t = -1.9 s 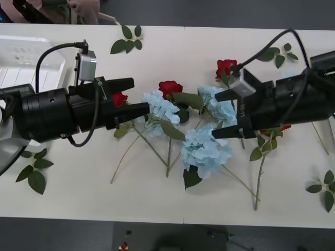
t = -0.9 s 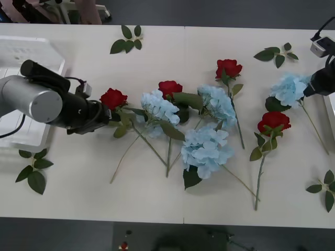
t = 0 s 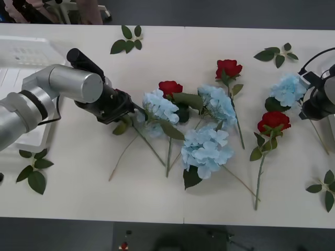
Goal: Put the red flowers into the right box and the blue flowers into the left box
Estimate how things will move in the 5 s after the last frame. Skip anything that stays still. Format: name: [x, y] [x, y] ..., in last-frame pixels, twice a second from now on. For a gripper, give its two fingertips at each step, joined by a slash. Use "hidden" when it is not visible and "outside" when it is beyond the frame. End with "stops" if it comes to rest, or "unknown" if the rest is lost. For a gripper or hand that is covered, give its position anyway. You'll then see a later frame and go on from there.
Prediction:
red rose: [128, 121] [114, 106] [122, 87] [161, 64] [201, 40] [225, 26] stops
blue hydrangea: [294, 104] [291, 104] [294, 97] [303, 78] [312, 59] [316, 51] [295, 76] [285, 89] stops
robot's left gripper: [133, 111]/[120, 119] [122, 116]/[122, 116] [106, 46]/[106, 46] [176, 7]/[176, 7] [224, 7]/[223, 7] [224, 4]/[223, 4] [224, 4]/[223, 4] [223, 1]/[223, 1] stops
robot's right gripper: [303, 116]/[329, 101] [286, 115]/[308, 106] [300, 110]/[300, 110] [303, 85]/[304, 85] [332, 55]/[332, 55] [325, 60]/[325, 60] [313, 74]/[320, 71] [304, 78]/[318, 74] [305, 66]/[301, 58] [271, 90]/[272, 73] [215, 73]/[224, 57]

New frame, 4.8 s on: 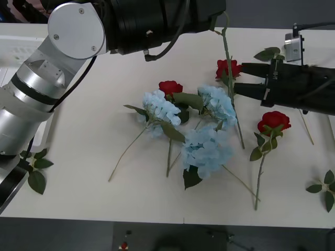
red rose: [225, 24] [222, 23] [214, 20] [215, 21] [230, 27] [245, 33] [305, 41] hidden hidden hidden hidden
blue hydrangea: [152, 125] [152, 125] [152, 125] [152, 125] [152, 125] [152, 125] [152, 125] [152, 125] [152, 125] [152, 125] [103, 94]
robot's left gripper: [223, 1]/[223, 1] [223, 1]/[223, 1] outside outside outside outside/[204, 4] [134, 76]/[119, 78] [142, 140]/[123, 129] [157, 139]/[142, 124] [147, 133]/[147, 132] [110, 110]/[110, 110]
robot's right gripper: [235, 85]/[241, 68] [195, 75]/[205, 58] [176, 65]/[183, 55] [180, 60]/[180, 60] [180, 60]/[180, 60] [196, 69]/[196, 69] [318, 86]/[319, 86] outside outside outside outside

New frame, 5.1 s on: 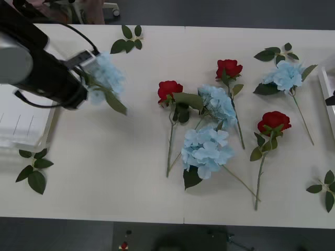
blue hydrangea: [286, 90] [286, 90] [286, 90] [285, 90] [291, 76] [301, 52] [311, 28] [279, 33] [247, 38] [234, 25] [222, 25]
blue hydrangea: [92, 88] [51, 85] [27, 83] stops
robot's left gripper: [79, 94]/[79, 94] outside [12, 76]/outside [100, 66]/[79, 61] [170, 110]/[149, 106] [183, 117]/[162, 113] [189, 120]/[169, 115] [178, 109]/[156, 103] [174, 77]/[154, 77] [230, 83]/[206, 76] [235, 88]/[226, 84]
robot's right gripper: [329, 102]/outside [294, 99]/[316, 94] [286, 102]/[307, 97] [283, 106]/[302, 103] [283, 99]/[283, 99] [288, 92]/[289, 92] [310, 42]/[310, 42] [278, 46]/[278, 46] [230, 47]/[230, 47] [221, 36]/[221, 36] [212, 36]/[212, 36]

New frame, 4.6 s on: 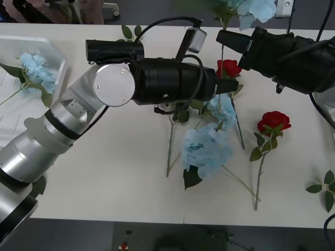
blue hydrangea: [232, 22] [220, 26] [217, 25] [116, 24] [66, 57] [16, 90] [20, 102] [22, 109] stops
robot's left gripper: [236, 84]/[211, 76] [233, 87]/[228, 85] [219, 84]/[219, 84] [124, 67]/[124, 67] [11, 101]/[11, 101] outside outside [89, 74]/[76, 69] [162, 104]/[146, 98] [183, 121]/[165, 118] [190, 121]/[175, 118]
robot's right gripper: [218, 33]/[218, 33] [210, 38]/[210, 38] [209, 38]/[210, 38] [201, 45]/[209, 39] [231, 89]/[242, 93] [256, 120]/[278, 128] [264, 136]/[287, 142] [262, 147]/[282, 151] [267, 148]/[268, 148] [273, 119]/[273, 119] outside

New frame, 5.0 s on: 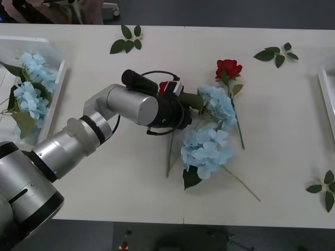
red rose: [172, 118] [178, 119] [166, 58] [226, 25] [232, 14] [229, 12] [229, 12] [228, 11] [228, 10] [269, 24] hidden
robot's left gripper: [190, 121]/[175, 118] [184, 120]/[183, 120] [161, 60]/[161, 61] [236, 7]/[236, 7] [232, 1]/[232, 1] outside outside outside outside [144, 4]/[134, 23] [169, 118]/[152, 109]
robot's right gripper: outside outside outside outside [294, 65]/[308, 68] [254, 58]/[265, 60] [226, 58]/[236, 56] [193, 42]/[197, 42] [195, 38]/[195, 38] [231, 63]/[232, 63] outside

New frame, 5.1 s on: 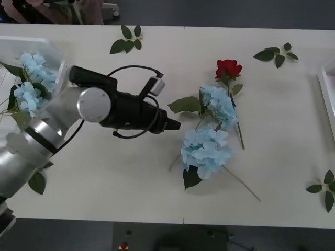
blue hydrangea: [207, 117] [207, 117] [207, 117] [207, 117] [207, 117] [206, 117] [185, 106] [132, 81] [79, 55] [1, 73] [2, 106]
red rose: [230, 94] [230, 94] [230, 94] [230, 94] [230, 94] [230, 94] [240, 91] [264, 81] [288, 72] hidden hidden
robot's left gripper: [178, 125]/[159, 115] [187, 123]/[168, 106] [194, 131]/[175, 113] [195, 129]/[176, 112] [200, 129]/[180, 114] [198, 132]/[179, 115] [192, 128]/[186, 122] [186, 110]/[186, 110] [86, 69]/[86, 68] outside outside
robot's right gripper: outside outside outside [312, 106]/[330, 103] [251, 83]/[267, 88] [229, 87]/[245, 91] [226, 91]/[238, 93] [231, 93]/[231, 93] [269, 71]/[269, 71] outside outside

